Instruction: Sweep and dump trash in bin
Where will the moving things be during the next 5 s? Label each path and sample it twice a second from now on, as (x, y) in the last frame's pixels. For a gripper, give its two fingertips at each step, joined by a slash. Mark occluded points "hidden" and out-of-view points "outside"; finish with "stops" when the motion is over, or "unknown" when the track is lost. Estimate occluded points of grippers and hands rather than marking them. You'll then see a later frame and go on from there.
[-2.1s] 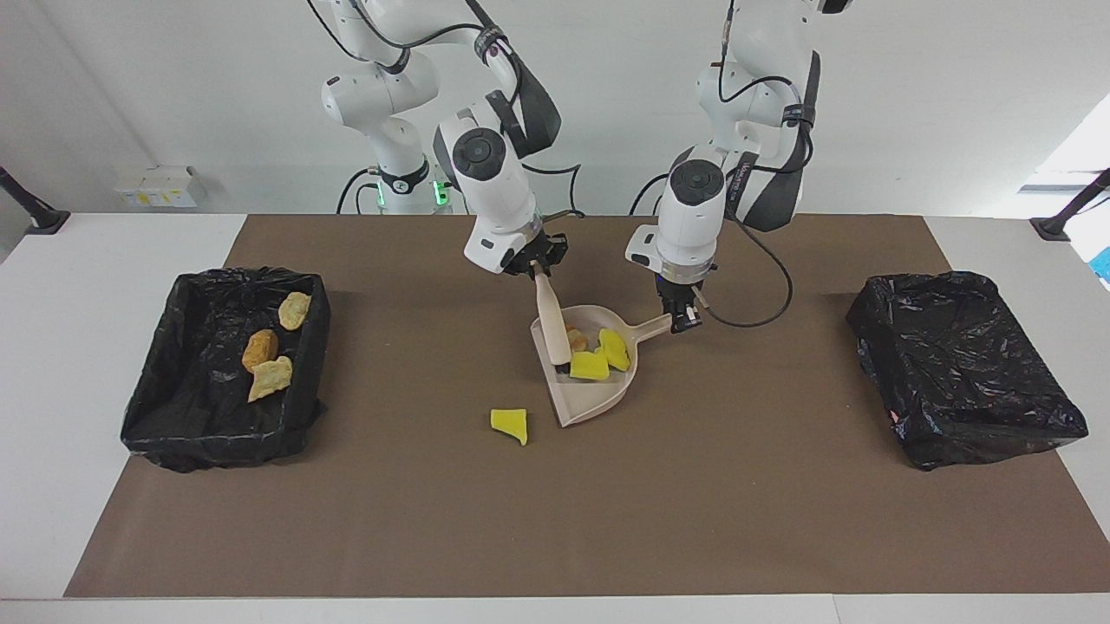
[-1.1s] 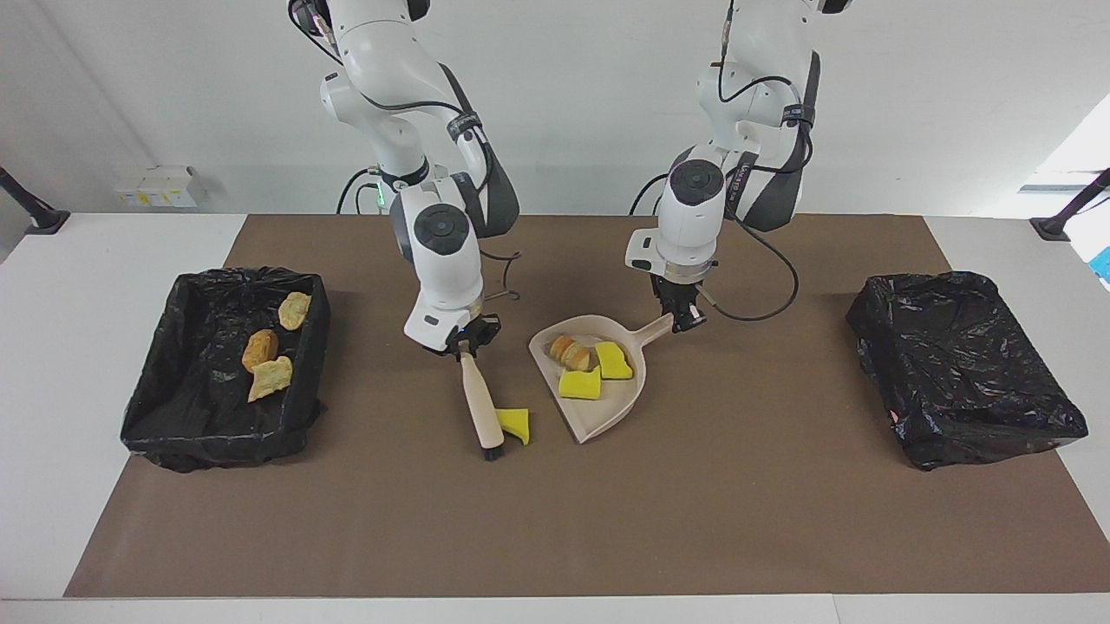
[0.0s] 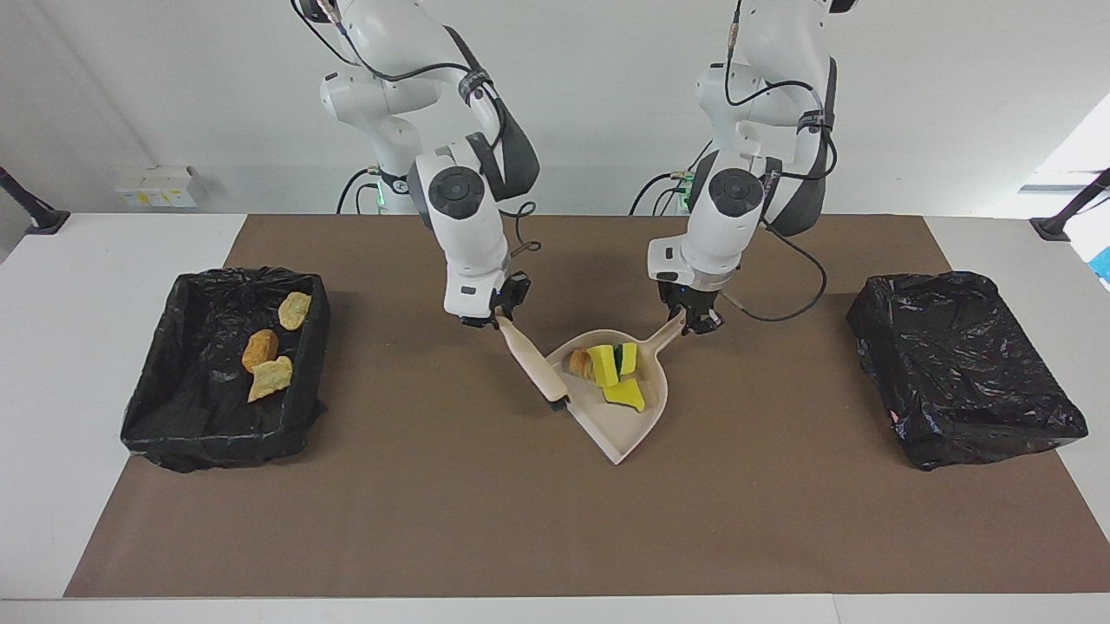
beige hand brush: (531, 361) (489, 324) (537, 275) (575, 277) (576, 277) (586, 279) (588, 279) (588, 273) stops
beige dustpan: (612, 387) (640, 402) (659, 406) (664, 401) (658, 394) (659, 395) (659, 395) (656, 393) (685, 402) (749, 401) (778, 391)
tapered yellow sponge piece: (624, 393) (657, 406) (676, 409) (682, 402) (675, 397) (676, 399) (676, 398) (672, 396) (702, 404) (770, 402) (797, 395)
rectangular yellow sponge piece: (602, 364) (629, 381) (647, 386) (654, 380) (650, 373) (652, 373) (652, 372) (647, 370) (674, 383) (736, 386) (764, 378)
yellow and green sponge piece: (624, 357) (652, 371) (667, 376) (676, 368) (671, 362) (673, 364) (672, 364) (668, 360) (693, 371) (753, 371) (782, 362)
small brown croissant: (586, 362) (612, 379) (628, 383) (635, 378) (630, 373) (631, 376) (631, 376) (626, 372) (651, 385) (713, 388) (741, 380)
robot's left gripper: (672, 321)/(684, 333) (694, 325)/(708, 336) (710, 325)/(726, 335) (715, 323)/(729, 333) (708, 319)/(722, 329) (693, 314)/(733, 336) (679, 321)/(712, 344) (693, 332)/(705, 342) (721, 337)/(735, 346) (784, 332)/(800, 341) (802, 328)/(818, 337)
robot's right gripper: (498, 327)/(509, 320) (462, 285)/(475, 281) (521, 234)/(533, 233) (566, 239)/(578, 239) (567, 242)/(579, 242) (582, 246)/(593, 245) (580, 245)/(591, 245) (574, 243)/(596, 242) (554, 232)/(598, 232) (499, 232)/(549, 227) (405, 251)/(461, 240)

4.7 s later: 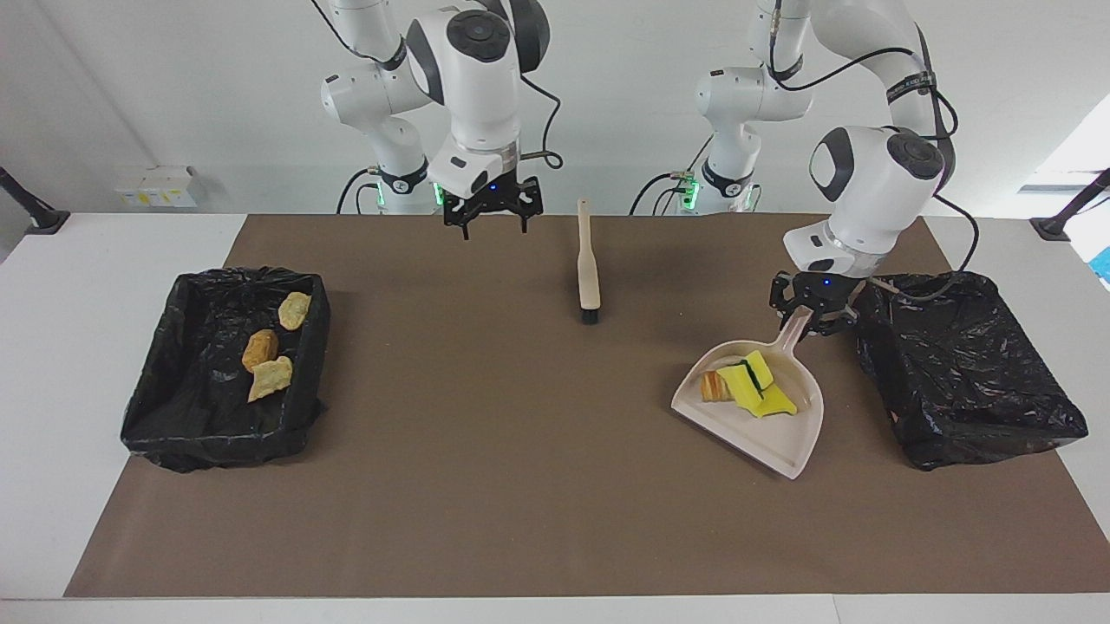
beige dustpan: (753, 399) (793, 387) (852, 364) (958, 319) (1029, 308) (1044, 303) (1041, 321) (1048, 316) (1040, 296) (977, 286) (850, 322)
tapered yellow sponge piece: (774, 400) (811, 391) (868, 372) (974, 328) (1045, 317) (1064, 317) (1044, 346) (1029, 376) (1019, 400) (1025, 409) (1025, 409)
rectangular yellow sponge piece: (739, 385) (778, 374) (837, 352) (944, 306) (1012, 300) (1019, 306) (978, 351) (964, 370) (954, 374) stops
yellow and green sponge piece: (756, 369) (797, 357) (858, 334) (964, 288) (1028, 278) (1038, 289) (1000, 340) (987, 358) (970, 358) stops
small brown croissant: (718, 387) (754, 377) (809, 357) (913, 315) (981, 310) (987, 315) (958, 344) (971, 352) stops
robot's left gripper: (784, 329)/(799, 338) (810, 327)/(826, 336) (871, 296)/(888, 306) (982, 245)/(1000, 254) (1034, 235)/(1055, 242) (1077, 225)/(1099, 230) (1089, 242)/outside outside outside (1041, 197)/(1062, 207) (883, 240)/(903, 250)
robot's right gripper: (470, 236)/(522, 230) (362, 259)/(419, 245) (275, 260)/(337, 250) (272, 237)/(335, 233) stops

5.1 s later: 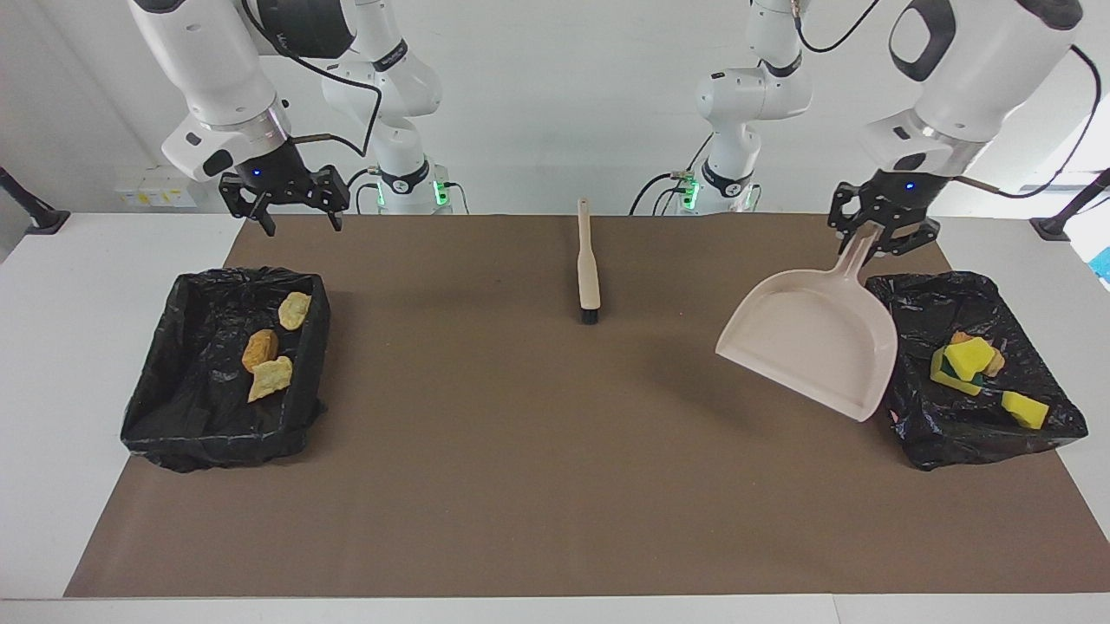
beige dustpan: (813, 336) (659, 378) (570, 417) (564, 421) (573, 417) stops
robot's left gripper: (844, 252)/(863, 261) (665, 302)/(683, 309) (581, 345)/(597, 350) (565, 349)/(581, 353) (558, 350)/(572, 350) (556, 351)/(602, 351) (622, 350)/(671, 346) (711, 324)/(762, 324) (783, 304)/(833, 303) (843, 276)/(894, 271) (849, 234)/(905, 230)

